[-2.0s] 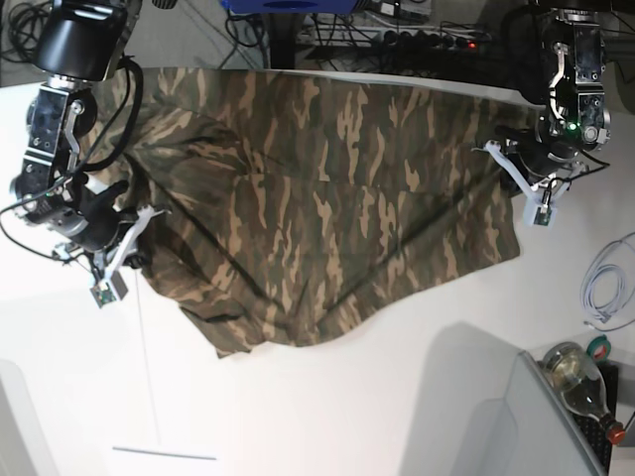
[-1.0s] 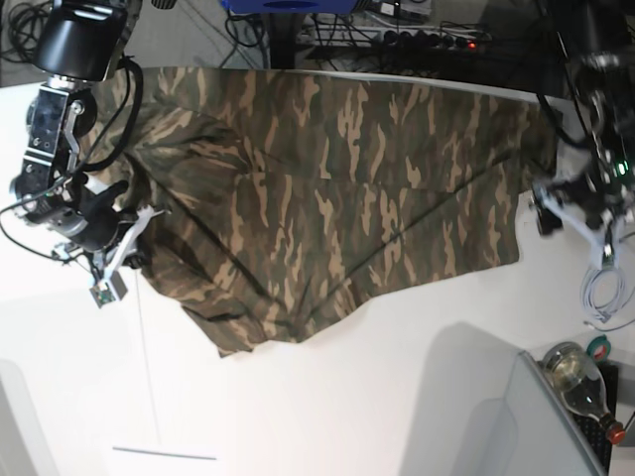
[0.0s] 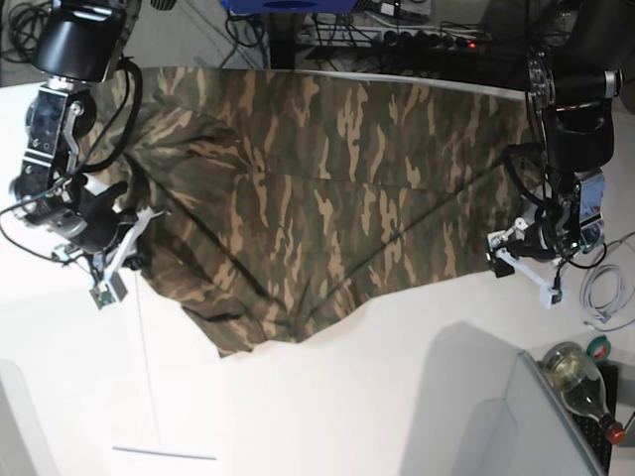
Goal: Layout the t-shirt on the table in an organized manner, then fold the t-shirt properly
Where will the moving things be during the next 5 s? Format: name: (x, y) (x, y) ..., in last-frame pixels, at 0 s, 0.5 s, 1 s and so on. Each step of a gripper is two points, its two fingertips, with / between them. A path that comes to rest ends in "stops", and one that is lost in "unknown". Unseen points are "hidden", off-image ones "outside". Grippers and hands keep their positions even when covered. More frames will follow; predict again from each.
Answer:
camouflage t-shirt: (308, 192) (310, 197) (310, 205) (309, 207) (308, 205) (308, 197) (308, 179) (307, 167) (307, 161) (307, 156) (307, 152)
robot's left gripper: (531, 254)/(495, 263) (511, 295)/(510, 295) (506, 329)/(505, 329) (508, 361)/(508, 362) (501, 328)/(500, 328) (538, 275)/(538, 275) (552, 239)/(551, 239) (549, 210)/(548, 210) (562, 209)/(562, 209) (540, 195)/(539, 194) (536, 188)/(535, 188)
robot's right gripper: (145, 269)/(144, 270) (143, 279)/(141, 280) (122, 321)/(121, 321) (140, 333)/(139, 334) (136, 320)/(135, 320) (125, 271)/(124, 272) (112, 239)/(110, 240) (108, 222)/(107, 223) (96, 204)/(95, 205) (105, 179)/(104, 180) (140, 247)/(99, 260)

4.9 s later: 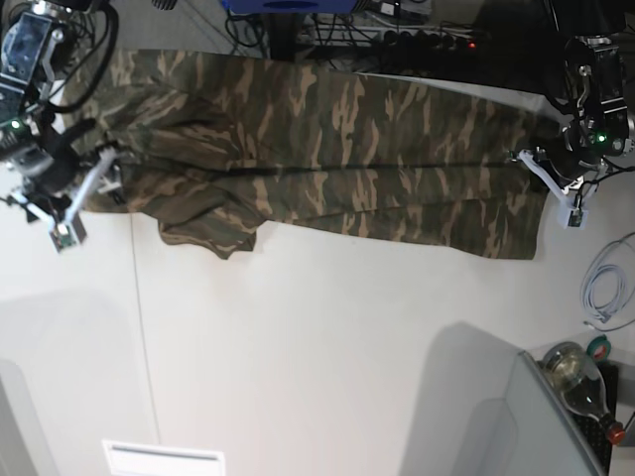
robot's left gripper: (536, 188)/(536, 188) (537, 178)/(537, 178) (537, 179)/(536, 179) (537, 179)/(536, 179) (537, 178)/(536, 178) (537, 168)/(536, 168) stops
robot's right gripper: (122, 213)/(81, 226) (169, 250)/(133, 259) (170, 238)/(159, 241) (157, 252)/(151, 253) (198, 258)/(160, 265) (186, 253)/(154, 257) (163, 259)/(163, 260) (180, 256)/(142, 255) (192, 247)/(156, 245) (167, 253)/(165, 253) (148, 283)/(147, 282)

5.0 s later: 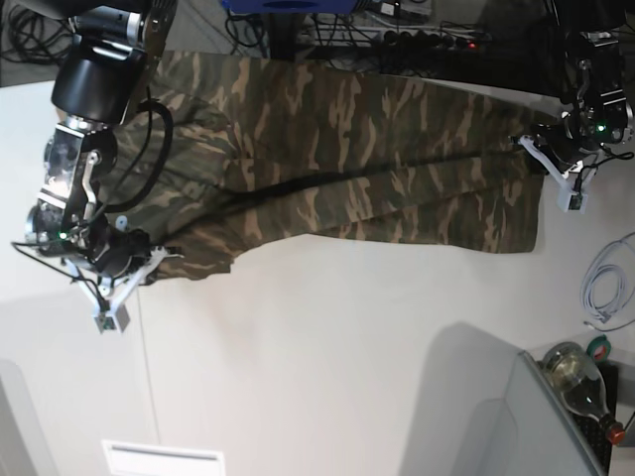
robot's right gripper: (148, 283)/(147, 282) (172, 233)/(170, 234) (209, 157)/(178, 163) (171, 231)/(133, 228) (167, 207)/(152, 206) (162, 143)/(160, 143) (195, 107)/(189, 107) (202, 111)/(175, 114) (214, 145)/(207, 146) (246, 163)/(240, 165) (174, 157)/(138, 151)

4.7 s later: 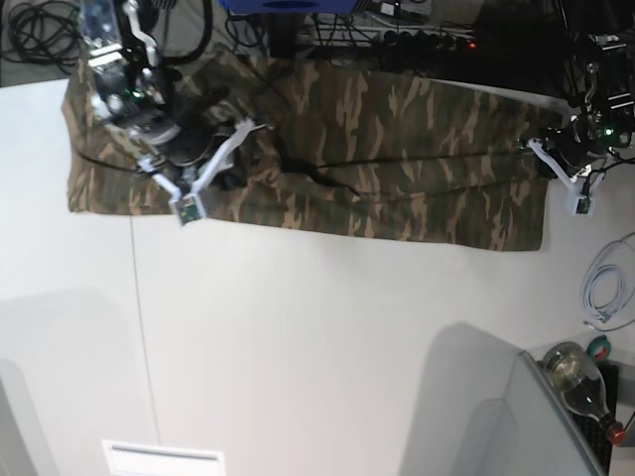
robot's right gripper: (237, 190)/(230, 191) (139, 145)/(110, 131) (110, 156)/(89, 138) (133, 160)/(111, 145) (124, 180)/(123, 179) (121, 211)/(120, 210) (120, 210)/(119, 209) (98, 205)/(79, 190) (128, 202)/(127, 202) (118, 223)/(117, 223) (106, 211)/(106, 211)

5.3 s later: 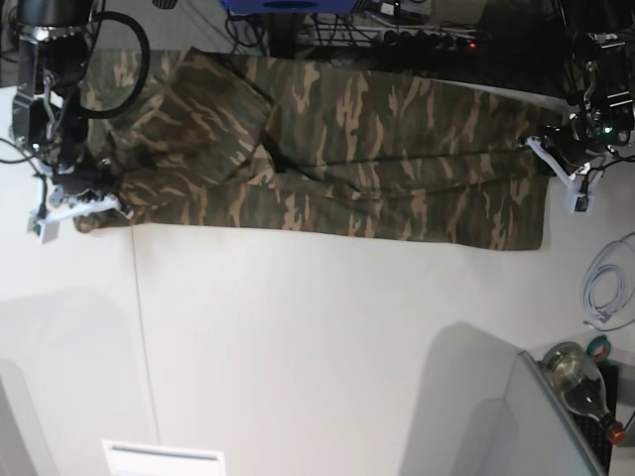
camouflage t-shirt: (306, 149) (306, 149) (306, 149) (306, 149) (306, 149) (306, 149) (306, 149) (306, 149) (306, 149) (306, 150) (289, 153)
robot's left gripper: (545, 171)/(545, 170) (557, 183)/(539, 180) (609, 185)/(569, 183) (575, 161)/(536, 163) (559, 169)/(522, 173) (567, 169)/(530, 173) (596, 169)/(561, 177) (578, 175)/(541, 180) (553, 175)/(518, 180) (534, 182)/(532, 183) (485, 214)/(482, 213)
robot's right gripper: (99, 220)/(99, 220) (98, 231)/(97, 231) (103, 218)/(103, 218) (104, 202)/(104, 201) (104, 201)/(104, 200) (104, 202)/(104, 201) (104, 202)/(104, 201) (105, 205)/(104, 205) (106, 203)/(105, 202) (103, 208)/(102, 208) (99, 209)/(98, 209)

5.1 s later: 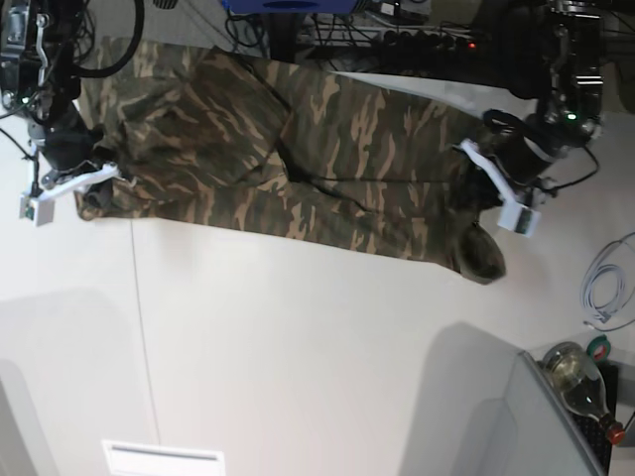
camouflage t-shirt: (285, 154) (256, 149) (249, 145) (242, 143) (239, 142) stops
robot's left gripper: (461, 208)/(457, 207) (351, 182)/(348, 180) (309, 163)/(306, 161) (283, 159)/(280, 157) (280, 156)/(276, 154) (270, 140)/(267, 138) (279, 149)/(256, 130) (237, 152)/(204, 120) (307, 154)/(307, 154) (260, 87)/(259, 87) (425, 169)/(425, 169)
robot's right gripper: (98, 210)/(98, 210) (98, 210)/(98, 210) (87, 209)/(87, 209) (87, 210)/(86, 210) (87, 210)/(86, 210) (87, 210)/(87, 210) (88, 209)/(88, 209) (88, 210)/(88, 210) (112, 227)/(111, 226) (110, 226)/(110, 226) (241, 224)/(240, 225)

